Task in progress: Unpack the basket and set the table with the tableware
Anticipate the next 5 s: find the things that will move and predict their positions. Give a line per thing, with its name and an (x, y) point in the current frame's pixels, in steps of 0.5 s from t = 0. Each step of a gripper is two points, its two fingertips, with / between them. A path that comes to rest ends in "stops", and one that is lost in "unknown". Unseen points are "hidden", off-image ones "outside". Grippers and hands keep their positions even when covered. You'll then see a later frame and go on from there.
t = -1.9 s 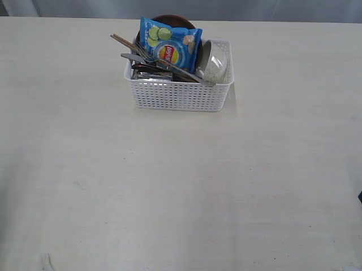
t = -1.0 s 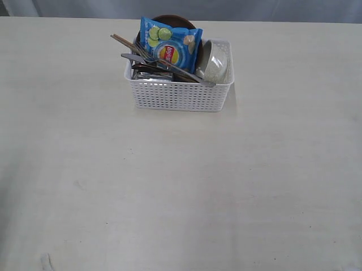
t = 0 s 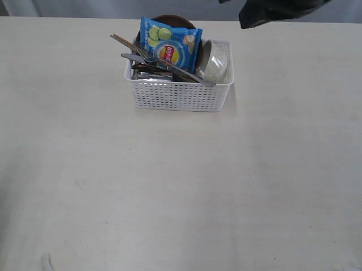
silver fork: (174, 67) (174, 67) (174, 67) (174, 67) (173, 67) (170, 54) (118, 52) (92, 114) (102, 138) (105, 143) (106, 141)
robot's right gripper: (243, 21)/(243, 21) (216, 28)/(216, 28) (169, 38)/(185, 30) (161, 62)/(175, 55) (163, 73)/(173, 68) (166, 56)/(167, 55) (114, 47)/(116, 47) (89, 131)/(91, 131) (103, 134)/(105, 134) (107, 141)/(109, 141) (109, 141)/(111, 141)

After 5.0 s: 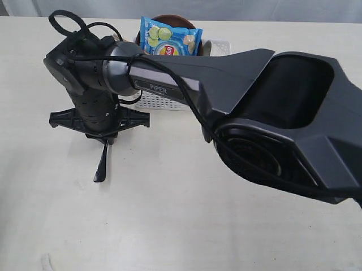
silver table knife: hidden hidden hidden (161, 66) (161, 66) (161, 66) (161, 66) (161, 66) (156, 67) (155, 66) (153, 65)
robot's right gripper: (109, 141)/(111, 141) (106, 143)/(110, 143) (96, 143)/(118, 142) (94, 43)/(119, 34) (156, 48)/(170, 34) (167, 70)/(180, 62) (158, 72)/(170, 64) (162, 68)/(163, 68) (150, 74)/(162, 66) (148, 73)/(159, 66) (146, 74)/(156, 65)

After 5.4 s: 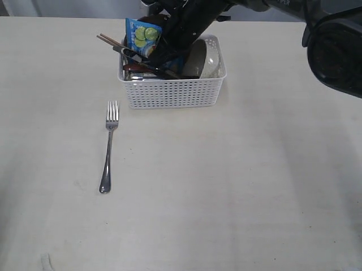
robot's right gripper: (154, 69)/(155, 68) (155, 69)/(156, 68) (144, 68)/(155, 59) (140, 69)/(151, 61) (149, 64)/(149, 64) (136, 67)/(147, 58) (136, 70)/(146, 61) (139, 66)/(144, 61) (142, 64)/(142, 64) (132, 64)/(143, 55) (119, 68)/(129, 55)

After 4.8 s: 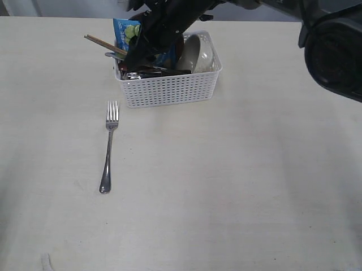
silver table knife: (147, 65) (147, 64) (146, 59) (149, 41) (153, 18) (121, 38) (104, 80) (90, 122) (80, 149) stops
robot's right gripper: (125, 68)/(136, 57) (118, 60)/(128, 45) (134, 61)/(139, 53) (136, 22)/(143, 14) outside (83, 9)/(95, 5) (51, 75)/(67, 74) (70, 109)/(82, 112) (80, 123)/(92, 125) stops

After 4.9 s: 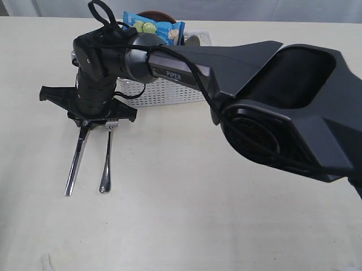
silver fork: (109, 147) (109, 147) (109, 147) (109, 147) (109, 147) (109, 147) (109, 147) (109, 147) (98, 153) (87, 159) (89, 157)
silver table knife: (80, 148) (78, 148) (77, 148) (75, 148) (73, 149) stops
robot's right gripper: (81, 125)/(93, 127) (76, 122)/(94, 126) (77, 129)/(89, 128) (84, 156)/(84, 156) (83, 167)/(83, 167) (74, 169)/(74, 169) (107, 132)/(117, 129) (100, 146)/(121, 142) (105, 145)/(107, 145) (87, 154)/(90, 154) (92, 150)/(94, 150)

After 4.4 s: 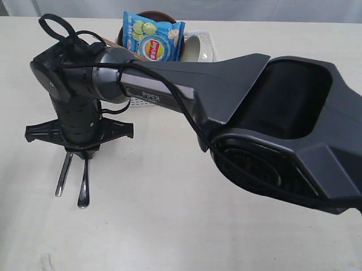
silver fork: (87, 159) (89, 157) (91, 156) stops
robot's right gripper: (87, 155)/(89, 154) (92, 150)/(94, 150) (92, 150)/(94, 150) (83, 151)/(102, 150) (93, 135)/(110, 132) (109, 148)/(109, 148) (98, 162)/(98, 162) (96, 166)/(96, 166) (100, 160)/(100, 160) (98, 170)/(98, 170) (98, 170)/(98, 170)

